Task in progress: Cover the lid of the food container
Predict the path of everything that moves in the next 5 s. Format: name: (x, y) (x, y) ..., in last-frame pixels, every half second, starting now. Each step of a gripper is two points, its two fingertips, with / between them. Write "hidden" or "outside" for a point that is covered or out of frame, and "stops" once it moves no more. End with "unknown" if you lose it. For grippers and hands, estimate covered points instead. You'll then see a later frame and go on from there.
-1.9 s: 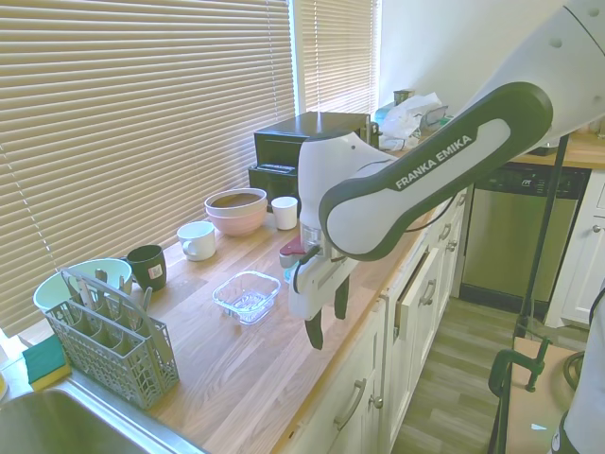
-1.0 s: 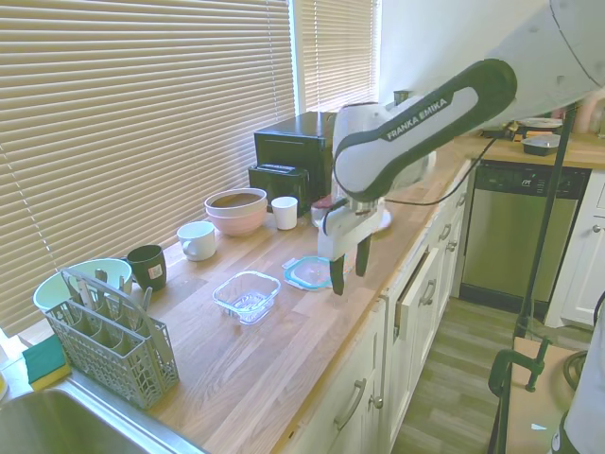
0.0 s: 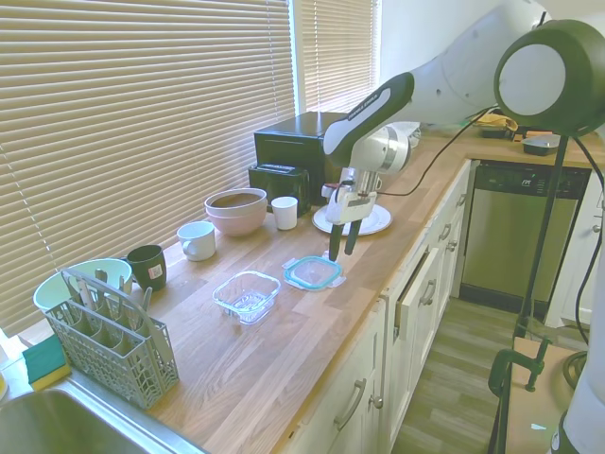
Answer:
clear lid with teal rim: (313, 272) (313, 272) (313, 273) (312, 274) (312, 274) (311, 275) (313, 276) (315, 267) (310, 253) (294, 239) (279, 233)
gripper: (346, 252)/(333, 258) (343, 254)/(329, 259) (330, 257)/(317, 260) (329, 258)/(315, 262) (330, 260)/(321, 262) (330, 261)/(325, 262) (328, 261)/(327, 261) (329, 246)/(329, 246) (316, 223)/(316, 223) (293, 206)/(293, 206) (277, 201)/(277, 201)

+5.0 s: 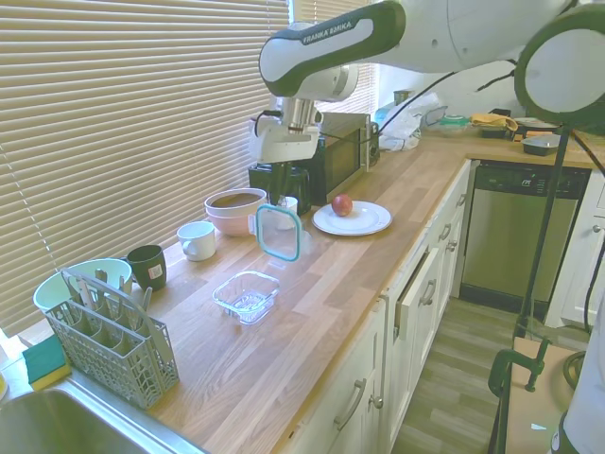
clear lid with teal rim: (279, 233) (276, 241) (272, 246) (265, 250) (256, 260) (251, 267) (251, 281) stops
gripper: (277, 201)/(277, 201) (272, 209)/(272, 209) (268, 215)/(268, 215) (255, 222)/(255, 222) (238, 243)/(238, 243) (229, 260)/(229, 260) (230, 286)/(230, 286) (233, 294)/(233, 294) stops

